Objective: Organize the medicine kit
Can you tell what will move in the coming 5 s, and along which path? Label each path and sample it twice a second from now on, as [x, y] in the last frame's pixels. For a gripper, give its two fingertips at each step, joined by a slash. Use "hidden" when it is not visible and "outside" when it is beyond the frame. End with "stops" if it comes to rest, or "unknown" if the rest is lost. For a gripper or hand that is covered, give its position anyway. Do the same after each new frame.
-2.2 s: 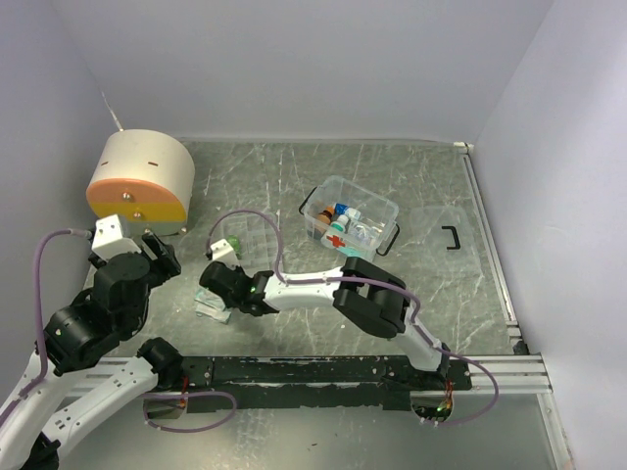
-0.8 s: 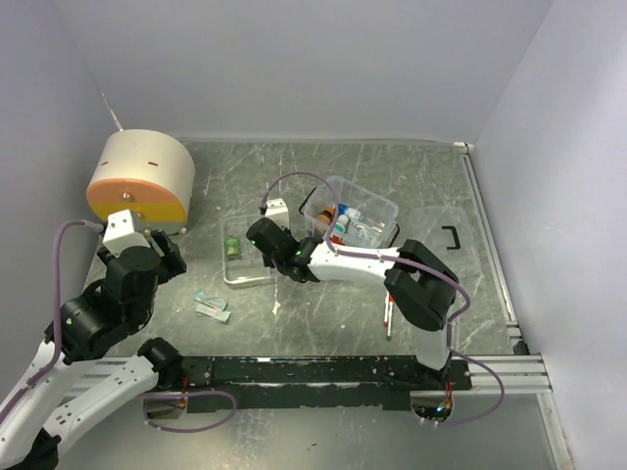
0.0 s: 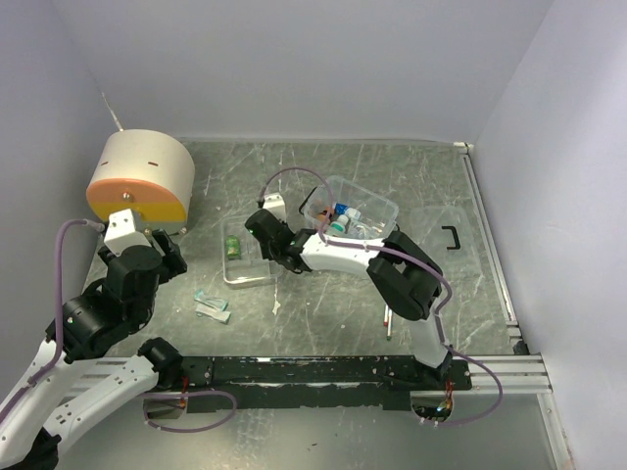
teal bandage packet: [211, 301] [211, 301] [211, 301] [211, 301] [211, 301] [211, 301] [211, 301] [211, 301] [211, 301] [214, 299] [220, 289]
robot's left gripper: [145, 255]/[176, 245] [145, 255]/[176, 245] [145, 255]/[176, 245] [146, 255]/[177, 245] [146, 254]/[177, 245] [147, 255]/[178, 245] [173, 267]/[207, 253] [197, 302]/[212, 293] [204, 301]/[215, 291] [208, 296]/[212, 292] [219, 283]/[222, 279]
robot's right gripper: [268, 245]/[275, 244] [269, 245]/[276, 244] [267, 247]/[280, 245] [269, 238]/[276, 237] [277, 244]/[280, 243] [281, 250]/[283, 249] [287, 236]/[296, 236] [306, 262]/[314, 262] stops

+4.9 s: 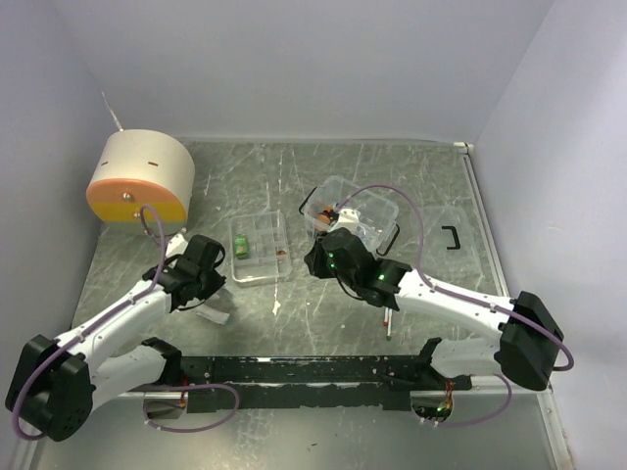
teal bandage packet: [218, 291] [238, 275] [249, 272] [255, 273] [256, 273] [256, 273] [256, 273] [256, 273] [256, 273] [256, 273] hidden
robot's left gripper: [216, 285]/[220, 282] [237, 271]/[240, 267] [249, 271]/[251, 266] [244, 269]/[253, 251] [194, 236]/[216, 220] [156, 242]/[186, 231] [141, 251]/[171, 239] [139, 252]/[169, 239] [131, 257]/[160, 242] stops
robot's right gripper: [306, 257]/[312, 257] [310, 259]/[315, 259] [312, 261]/[317, 261] [305, 265]/[312, 264] [265, 282]/[277, 278] [224, 303]/[237, 298] [211, 321]/[220, 316] [215, 320]/[223, 313] [217, 316]/[227, 303] [222, 316]/[229, 303] [227, 311]/[227, 309]

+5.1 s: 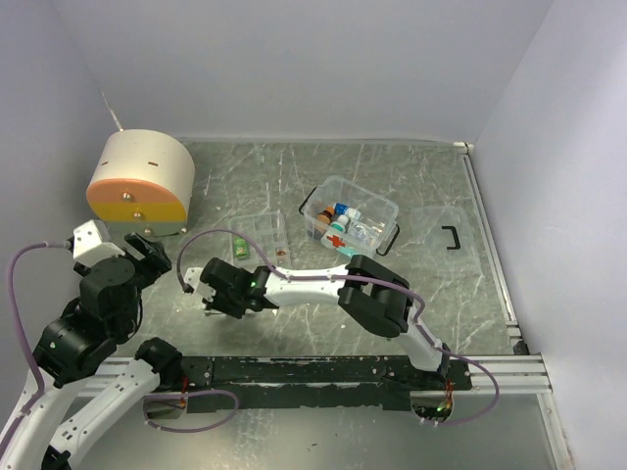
clear divided tray: [260, 249] [260, 249] [260, 249] [260, 249] [260, 249] [260, 249] [260, 249] [260, 248] [260, 246] [256, 231] [250, 206]
small green carton: [241, 247] [241, 247] hidden hidden hidden [241, 247] [241, 247] [241, 247] [241, 246] [239, 234] [234, 211]
teal bandage packet: hidden hidden hidden hidden [256, 273] [256, 273] [256, 273] [256, 273] [256, 271] [259, 258] [263, 236]
white bandage packet: [221, 310] hidden hidden hidden hidden [258, 269] [258, 269] [258, 269] [258, 268] [260, 255] [264, 233]
robot's right gripper: [228, 309]/[228, 308] [235, 288]/[236, 286] [252, 272]/[253, 271] [261, 275]/[261, 274] [261, 267]/[264, 259] [256, 252]/[268, 244] [254, 251]/[269, 248] [257, 249]/[268, 247] [258, 247]/[264, 245] [256, 243]/[261, 241] [247, 210]/[254, 207]

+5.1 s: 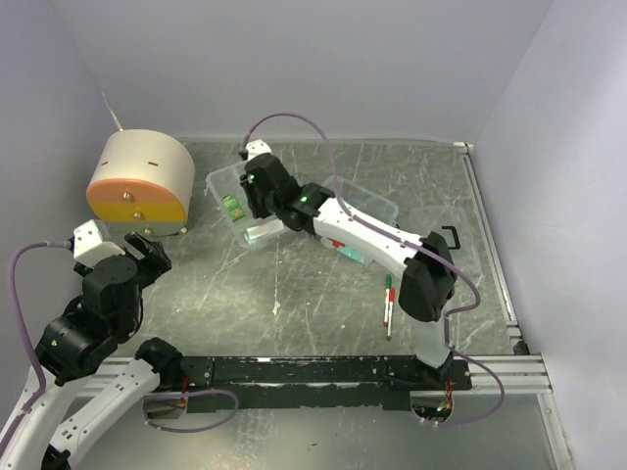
clear divided tray: [249, 202] [287, 200] [325, 203] [355, 207] [352, 210] [349, 206] [347, 205] [350, 209] stops
small green carton: [233, 208] [274, 206] [314, 211] [348, 216] [348, 222] [344, 219] stops
teal bandage packet: [264, 233] [304, 226] [345, 224] [378, 224] [377, 228] stops
white bandage packet: [265, 229] [306, 223] [346, 221] [380, 220] [379, 225] [375, 222] stops
robot's right gripper: [252, 203]/[258, 201] [299, 185]/[305, 182] [339, 203]/[344, 199] [354, 207]/[358, 202] [353, 213]/[355, 208] [347, 208]/[349, 204] [346, 208]/[348, 203] [348, 214]/[351, 209] stops

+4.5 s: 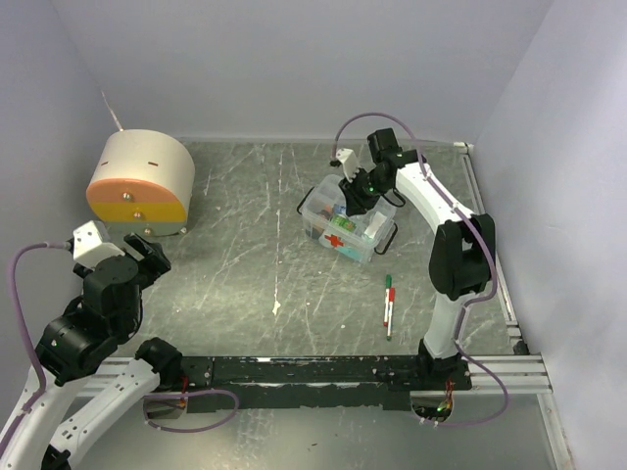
clear divided tray: [349, 211] [349, 211] [349, 211] [349, 211] [345, 214] [335, 223] [320, 230] [311, 231] [303, 231] stops
clear medicine box with red cross: [348, 219] [348, 219] [348, 219] [348, 219] [345, 223] [336, 231] [322, 238] [312, 239] [304, 240] stops
small green carton: [343, 223] [343, 223] [343, 223] [343, 223] [337, 225] [322, 231] [303, 234] [292, 234] [282, 234] stops
teal bandage packet: [372, 228] [372, 228] [372, 228] [372, 228] [366, 233] [348, 246] [325, 255] [312, 257] [300, 258] stops
white bandage packet: [374, 226] [374, 226] [374, 226] [374, 226] [368, 231] [350, 245] [327, 254] [314, 256] [302, 258] stops
tiny round orange tin: hidden hidden hidden [369, 199] [369, 199] hidden hidden hidden [326, 237] stops
robot's left gripper: [128, 260]/[158, 243] [128, 260]/[158, 243] [128, 260]/[158, 243] [134, 258]/[166, 242] [198, 258]/[227, 253] [218, 260]/[244, 256] [220, 261]/[246, 256] [212, 258]/[239, 253] [206, 255]/[234, 251] stops
robot's right gripper: [347, 214]/[350, 210] [347, 215]/[350, 211] [344, 211]/[355, 200] [358, 182]/[381, 176] [360, 188]/[382, 187] [354, 210]/[375, 213] [322, 231]/[338, 234] [335, 208]/[359, 211] [410, 230]/[433, 243] [431, 222]/[453, 237] [454, 220]/[476, 236]

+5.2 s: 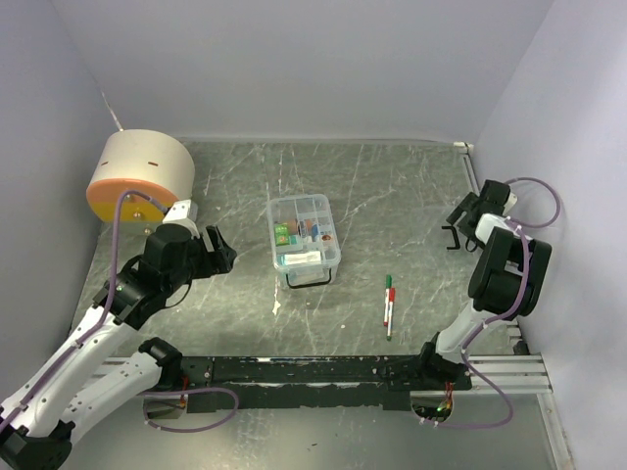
clear lid with black handle: [446, 239] [426, 244] [406, 242] [400, 239] [397, 239] [392, 238] [388, 236] [387, 234] [386, 232] [381, 231] [378, 229]
green-capped marker: [387, 301] [387, 301] [374, 300] stops
robot's left gripper: [206, 256]/[234, 252] [206, 255]/[233, 251] [205, 255]/[233, 251] [206, 255]/[233, 251] [220, 257]/[247, 255] [243, 249]/[267, 247] [249, 246]/[272, 244] stops
robot's right gripper: [454, 224]/[477, 241] [434, 234]/[453, 253] [414, 242]/[431, 255] [409, 240]/[425, 249] [406, 239]/[420, 248] [406, 232]/[421, 242] [394, 241]/[415, 250] [395, 239]/[410, 245] [401, 233]/[415, 240] [393, 232]/[414, 241] [386, 231]/[406, 238]

